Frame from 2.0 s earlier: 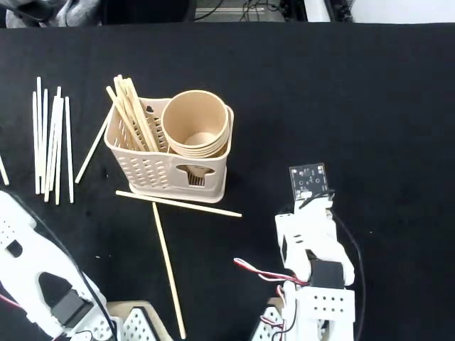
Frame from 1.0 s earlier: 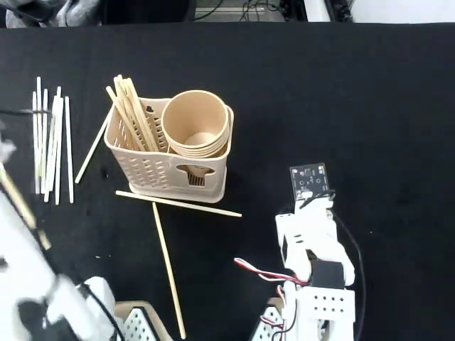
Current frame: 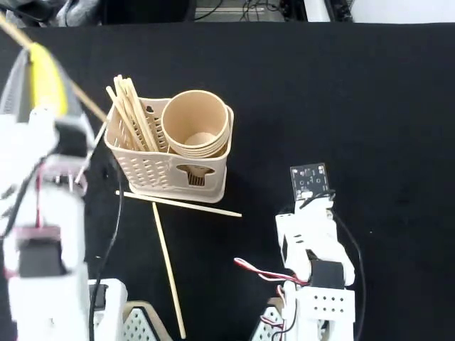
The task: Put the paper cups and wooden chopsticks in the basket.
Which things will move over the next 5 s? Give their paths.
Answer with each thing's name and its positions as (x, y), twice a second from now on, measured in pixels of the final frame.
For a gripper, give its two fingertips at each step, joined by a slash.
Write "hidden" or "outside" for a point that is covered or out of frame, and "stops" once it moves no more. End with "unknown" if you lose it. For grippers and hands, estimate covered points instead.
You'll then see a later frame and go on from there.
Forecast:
beige plastic basket: (169, 149) (169, 149) (169, 149) (169, 149) (179, 149) (185, 150) stops
stack of paper cups: (196, 124) (196, 124) (196, 124) (196, 124) (206, 123) (212, 124) stops
bundle of wooden chopsticks: (137, 122) (140, 122) (140, 122) (140, 122) (147, 123) (151, 124) stops
wooden chopstick: (54, 70) (128, 124) (129, 125) (130, 127) (138, 129) (144, 129) stops
left gripper: (25, 48)/(34, 44) (90, 64)/(109, 56) (97, 126)/(122, 120) (104, 188)/(134, 185) (128, 214)/(157, 212) (135, 215)/(160, 212) (108, 210)/(134, 206) outside outside outside outside
right gripper: (306, 226)/(314, 226) (306, 226)/(314, 226) (310, 219)/(318, 218) (314, 212)/(323, 211) (317, 208)/(325, 207) (317, 208)/(325, 208) (316, 210)/(324, 210) (314, 212)/(322, 212) (312, 214)/(320, 214) stops

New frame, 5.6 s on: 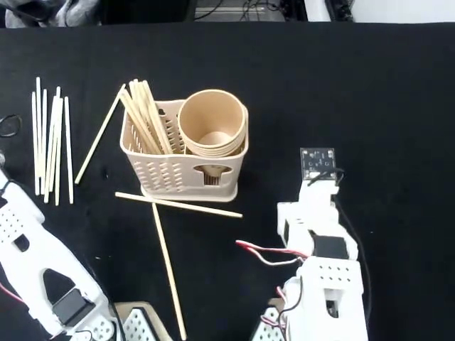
wooden chopstick: hidden hidden hidden (39, 231) (48, 225) (37, 220) (24, 221) (18, 227) (28, 223) (33, 191) (35, 140)
wooden chopstick: hidden hidden hidden hidden (38, 232) (30, 224) (19, 224) (15, 230) (24, 231) (30, 203) (34, 155)
wooden chopstick: hidden hidden hidden hidden hidden hidden (15, 228) (14, 228) (25, 223) (30, 214) (30, 202)
wooden chopstick: (36, 143) (37, 143) (37, 144) (37, 144) (36, 143) (33, 139) (30, 136) stops
left gripper: outside outside outside (18, 224)/(55, 221) (20, 236)/(73, 233) (12, 213)/(44, 204) (4, 205)/(17, 197) (0, 215)/(3, 212) outside outside outside

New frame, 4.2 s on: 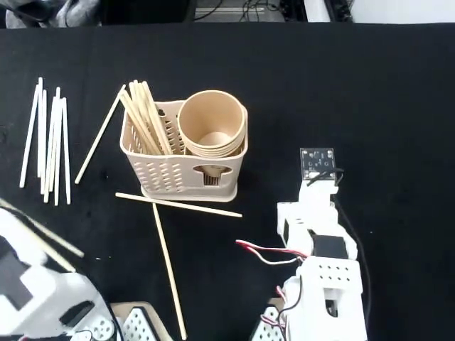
wooden chopstick: (32, 222) (34, 171) (36, 119) (69, 81) (127, 91) (144, 126) stops
wooden chopstick: (27, 232) (32, 184) (36, 135) (68, 92) (123, 92) (140, 127) stops
wooden chopstick: (30, 222) (30, 209) (30, 197) (30, 190) hidden (30, 190) (30, 190) (29, 192) (27, 192) (25, 188) (97, 149)
left gripper: outside outside outside (35, 60)/(42, 56) (100, 53)/(122, 47) (71, 95)/(100, 87) (0, 133)/(18, 123) (0, 161)/(10, 155) (0, 162)/(4, 159) (0, 156)/(3, 154) (80, 95)/(88, 90)

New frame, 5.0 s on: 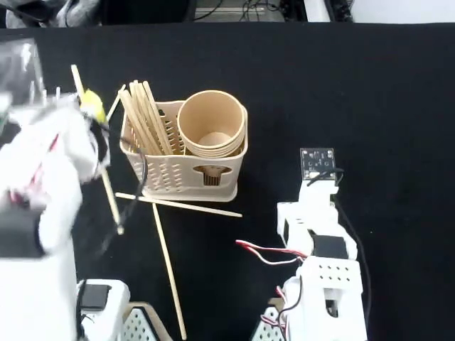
wooden chopstick: (97, 149) (68, 134) (98, 129) (127, 133) (139, 135) stops
wooden chopstick: (44, 141) (44, 141) (44, 141) (44, 141) (44, 141) hidden hidden hidden (47, 151) hidden hidden
wooden chopstick: (55, 139) (55, 139) (55, 139) (55, 139) (55, 139) (53, 139) (46, 139) (40, 136) (35, 130) (27, 105) (25, 97)
wooden chopstick: hidden (51, 149) hidden (51, 149) (51, 149) (51, 149) (46, 149) (41, 146) (38, 142) (33, 116) (30, 104)
wooden chopstick: hidden (59, 151) hidden hidden (59, 151) (57, 151) hidden hidden (40, 146) (40, 125) (73, 140)
wooden chopstick: hidden (67, 151) hidden (67, 151) (67, 151) (63, 151) hidden hidden (53, 159) hidden hidden
left gripper: (80, 95)/(88, 90) (34, 108)/(48, 104) (38, 97)/(65, 88) (35, 94)/(70, 84) (20, 117)/(50, 109) (37, 129)/(62, 122) (40, 134)/(55, 129) (36, 132)/(46, 129) (31, 124)/(41, 121) (30, 107)/(41, 103) (13, 84)/(25, 80)

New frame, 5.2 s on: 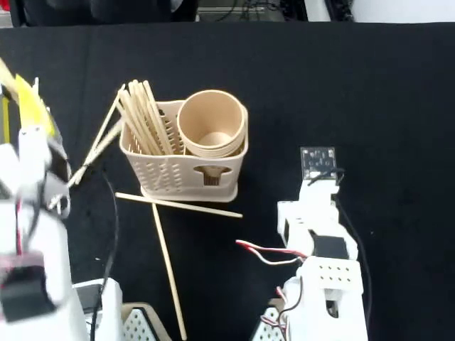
wooden chopstick: (25, 99) (89, 82) (141, 76) (146, 117) (147, 126) stops
wooden chopstick: (28, 105) (92, 89) (144, 84) (144, 121) (144, 128) stops
wooden chopstick: (88, 163) hidden hidden hidden hidden (98, 165) stops
wooden chopstick: (100, 134) hidden hidden (100, 134) (100, 134) (100, 134) (91, 139) (55, 147) (43, 162) (45, 169) (42, 166)
left gripper: (3, 81)/(18, 75) (76, 77)/(91, 73) (127, 79)/(145, 75) (86, 106)/(123, 98) (78, 120)/(113, 113) (77, 130)/(106, 127) (90, 132)/(98, 131) (48, 135)/(57, 133) (25, 146)/(51, 142) (21, 134)/(54, 126) (26, 126)/(48, 118)

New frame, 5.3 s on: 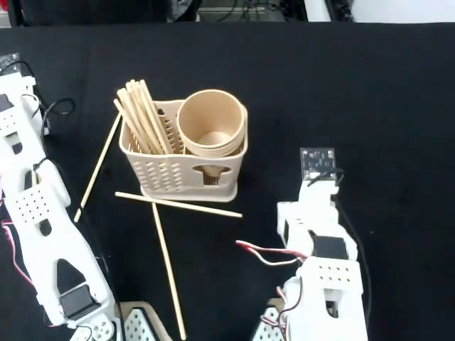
wooden chopstick: (32, 136) (31, 139) (11, 150) (1, 156) (9, 134) (22, 96) (42, 88) (84, 68) (120, 69) (125, 101) (131, 134)
wooden chopstick: (34, 129) (33, 131) (13, 138) (4, 142) (9, 122) (19, 88) (38, 77) (80, 57) (118, 64) (125, 103) (132, 141)
wooden chopstick: (38, 162) (37, 162) (18, 163) (9, 164) (22, 157) (42, 148) (89, 222) stops
left gripper: (31, 129)/(43, 126) (31, 130)/(42, 126) (10, 128)/(17, 124) (0, 121)/(6, 117) (6, 108)/(14, 103) (15, 91)/(25, 86) (26, 76)/(39, 70) (69, 57)/(85, 51) (93, 60)/(111, 54) (60, 91)/(86, 86) (28, 123)/(60, 117)

